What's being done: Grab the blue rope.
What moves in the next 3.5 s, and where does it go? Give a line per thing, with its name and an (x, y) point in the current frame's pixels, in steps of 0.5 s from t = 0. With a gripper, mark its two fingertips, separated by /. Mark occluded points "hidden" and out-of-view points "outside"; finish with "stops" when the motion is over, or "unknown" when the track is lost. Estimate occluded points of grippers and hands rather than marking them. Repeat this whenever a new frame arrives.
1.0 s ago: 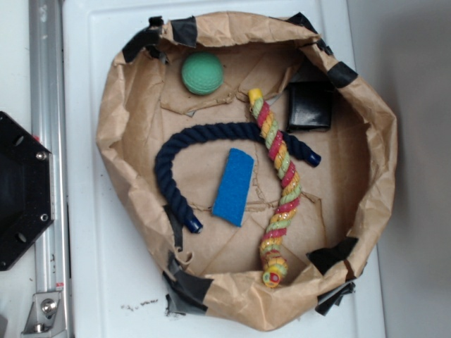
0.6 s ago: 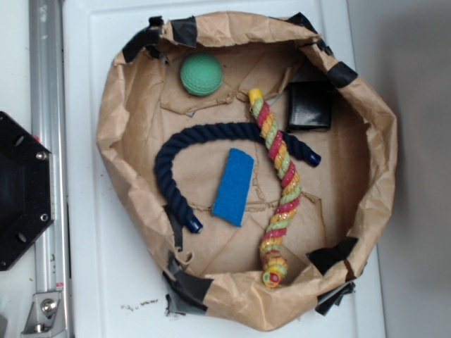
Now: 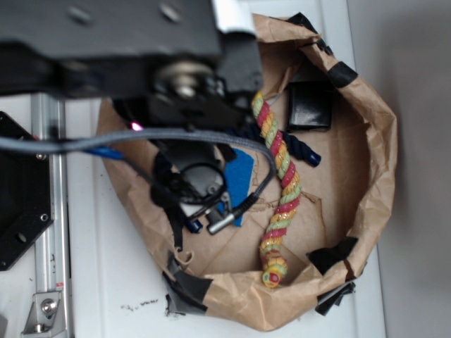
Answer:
dark blue rope: (218, 156) (217, 156) (213, 157) (210, 157) (211, 157) (214, 158) (218, 168) (218, 168)
blue sponge: (233, 187) (234, 186) (241, 181) (243, 179) (243, 179) (255, 184) stops
black robot gripper: (169, 118)/(215, 148) (179, 127)/(217, 154) (165, 123)/(205, 150) (161, 121)/(202, 148) (183, 118)/(224, 144) (210, 129)/(243, 155) (216, 143)/(234, 157) (216, 143)/(235, 157)

